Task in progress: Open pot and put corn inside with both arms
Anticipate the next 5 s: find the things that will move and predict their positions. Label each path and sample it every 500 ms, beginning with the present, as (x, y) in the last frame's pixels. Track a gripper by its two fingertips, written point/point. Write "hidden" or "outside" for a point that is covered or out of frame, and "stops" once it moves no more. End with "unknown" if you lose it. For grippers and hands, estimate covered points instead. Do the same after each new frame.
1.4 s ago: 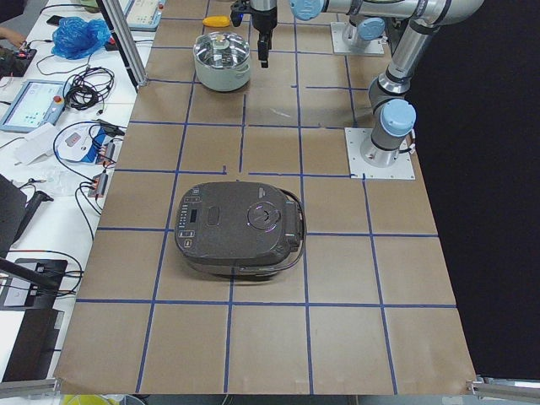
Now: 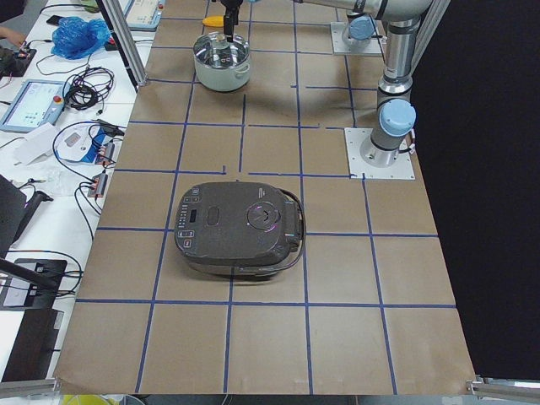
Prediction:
glass pot lid: (221, 49) (221, 49) (221, 49) (221, 49) (213, 64) (205, 81) (201, 111) (197, 142) stops
yellow corn cob: (217, 21) (217, 18) (217, 14) (217, 12) hidden hidden hidden (221, 57) stops
left gripper: (229, 41)/(232, 27) (225, 42)/(228, 31) (221, 43)/(224, 35) (218, 44)/(220, 38) (210, 57)/(213, 51) (201, 71)/(204, 65) (196, 104)/(200, 97) (192, 137)/(197, 130) (190, 137)/(198, 126) (206, 116)/(213, 101) (227, 88)/(233, 70)
right gripper: outside outside outside (217, 15)/(217, 9) outside outside outside (219, 60)/(219, 54) (219, 58)/(219, 48) outside outside

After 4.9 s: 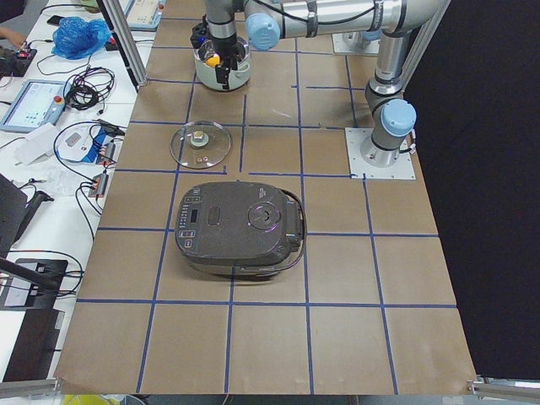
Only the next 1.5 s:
left gripper: (225, 89)/(231, 72) (231, 83)/(238, 66) (237, 77)/(245, 60) (240, 74)/(248, 57)

